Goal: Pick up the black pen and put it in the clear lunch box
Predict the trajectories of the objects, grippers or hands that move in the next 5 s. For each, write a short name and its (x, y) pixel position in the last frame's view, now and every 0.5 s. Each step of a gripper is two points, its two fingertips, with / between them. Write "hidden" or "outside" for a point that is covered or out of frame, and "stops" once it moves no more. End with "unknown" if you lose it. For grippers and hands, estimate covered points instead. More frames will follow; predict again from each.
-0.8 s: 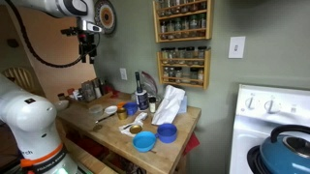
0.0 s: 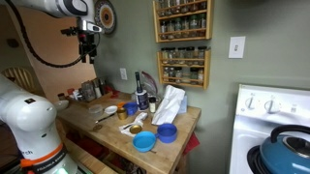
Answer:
gripper: (92, 64)/(85, 63) (89, 65)/(81, 64) (81, 70)/(70, 70) (80, 77)/(69, 76) (92, 89)/(83, 89) (97, 97)/(90, 98) (103, 101)/(99, 100) (107, 113)/(102, 109) (107, 114)/(102, 111) (109, 118)/(105, 115) (107, 120)/(103, 118)

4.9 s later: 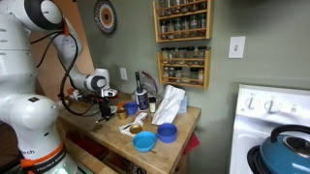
black pen: (105, 118) (105, 113) (104, 109) (104, 104) (99, 102) (94, 100) (96, 101) (97, 102) (97, 104) (97, 106) (97, 107)
gripper: (108, 120)/(104, 117) (106, 119)/(104, 118) (107, 118)/(107, 117) (105, 105)/(104, 104) (93, 99)/(92, 98) (95, 100)/(94, 99) (97, 100)/(96, 100) (98, 101)/(97, 101) (97, 105)/(96, 104) (98, 107)/(94, 106) (99, 105)/(92, 102)

